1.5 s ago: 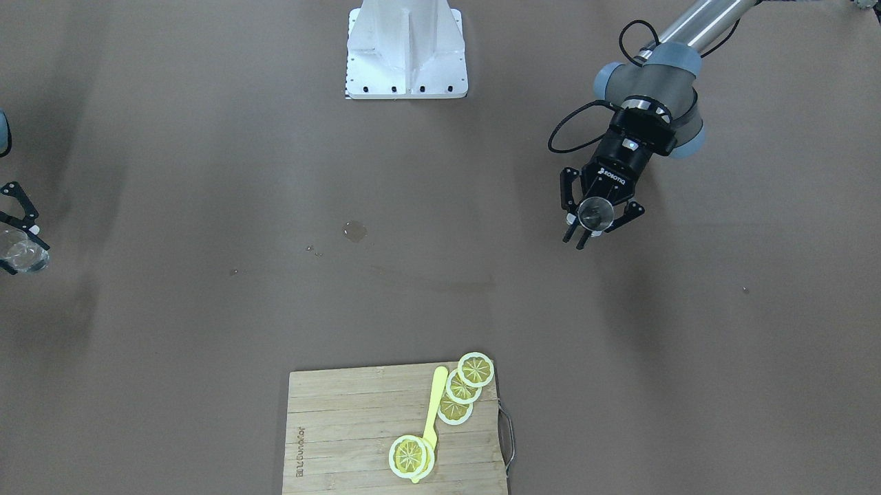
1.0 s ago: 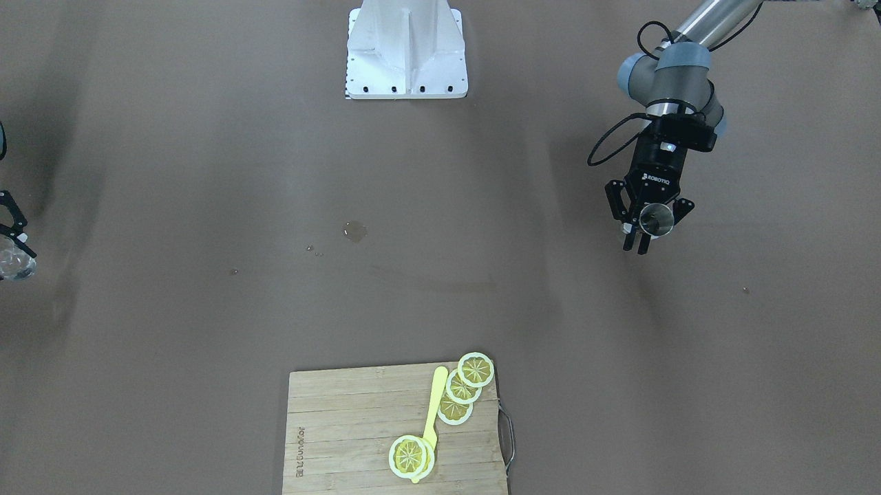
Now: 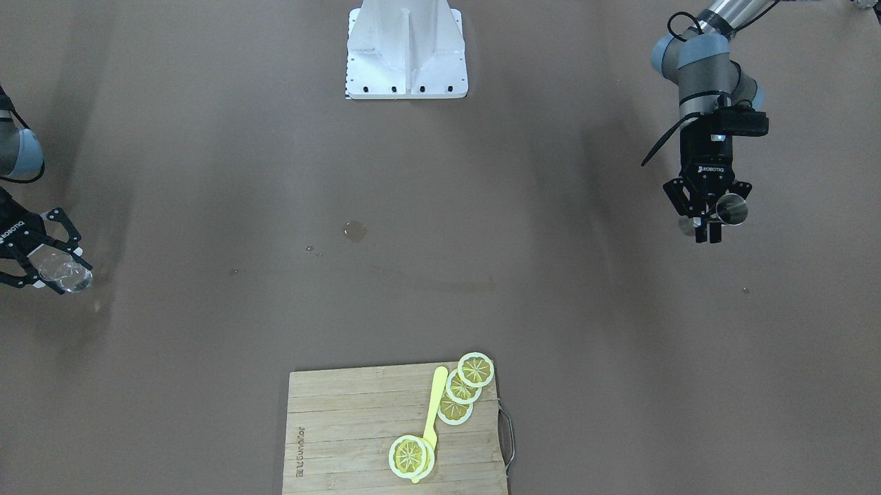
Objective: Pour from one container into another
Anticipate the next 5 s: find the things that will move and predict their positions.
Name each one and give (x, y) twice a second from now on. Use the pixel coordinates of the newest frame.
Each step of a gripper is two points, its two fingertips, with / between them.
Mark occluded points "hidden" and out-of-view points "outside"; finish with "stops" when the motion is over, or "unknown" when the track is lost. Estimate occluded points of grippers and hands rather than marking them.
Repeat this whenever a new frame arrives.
small clear glass cup: (66, 272) (82, 271) (97, 270) (103, 271) (105, 273) (108, 273) (112, 271) stops
steel double-cone jigger: (714, 216) (716, 210) (717, 205) (723, 192) (725, 187) (722, 188) (716, 189) (714, 190) (714, 190) (701, 199) (691, 214)
robot's left gripper: (714, 244)/(703, 243) (715, 244)/(705, 244) (718, 233)/(707, 233) (728, 214)/(717, 214) (728, 211)/(718, 212) (726, 211)/(716, 212) (719, 212)/(709, 213) (718, 213)/(708, 214) (718, 213)/(708, 214) (706, 223)/(696, 224) (696, 237)/(686, 238)
robot's right gripper: (88, 270)/(64, 291) (111, 266)/(88, 287) (118, 266)/(96, 286) (121, 266)/(99, 287) (121, 267)/(99, 287) (123, 268)/(100, 289) (132, 265)/(105, 289) (134, 261)/(107, 286) (130, 255)/(103, 280) (128, 243)/(88, 280) (107, 226)/(66, 262)

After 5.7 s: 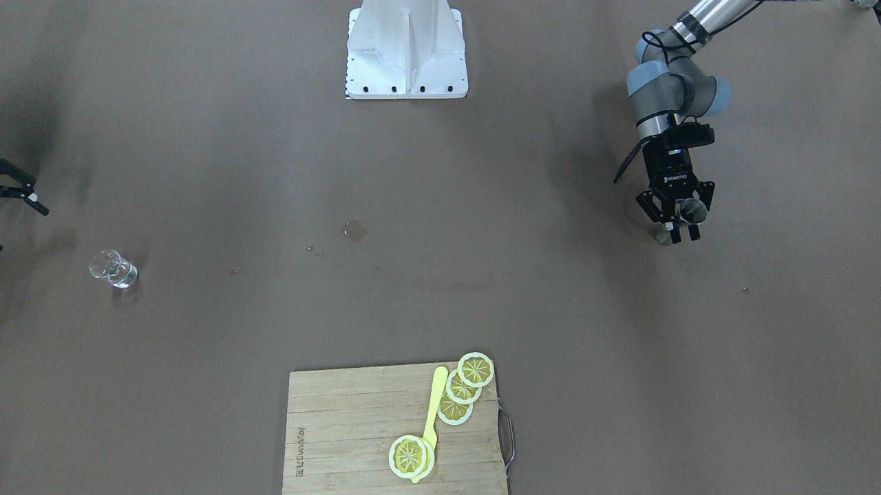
robot's left gripper: (694, 241)/(680, 244) (708, 233)/(663, 240) (709, 231)/(661, 238) (718, 224)/(668, 229) (731, 204)/(677, 206) (701, 209)/(646, 202) (657, 245)/(603, 231) (647, 316)/(590, 304) (702, 320)/(640, 313) (782, 309)/(715, 301) outside/(834, 263)
robot's right gripper: (45, 215)/(2, 248) (18, 228)/outside (10, 246)/outside outside outside outside outside outside outside outside outside

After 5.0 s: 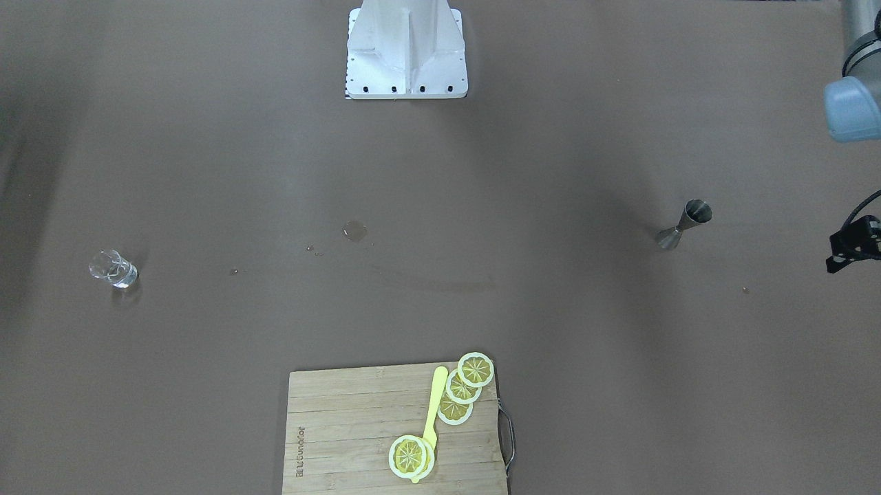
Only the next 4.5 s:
robot's left gripper: outside/(831, 266) outside/(874, 182) outside outside outside stops

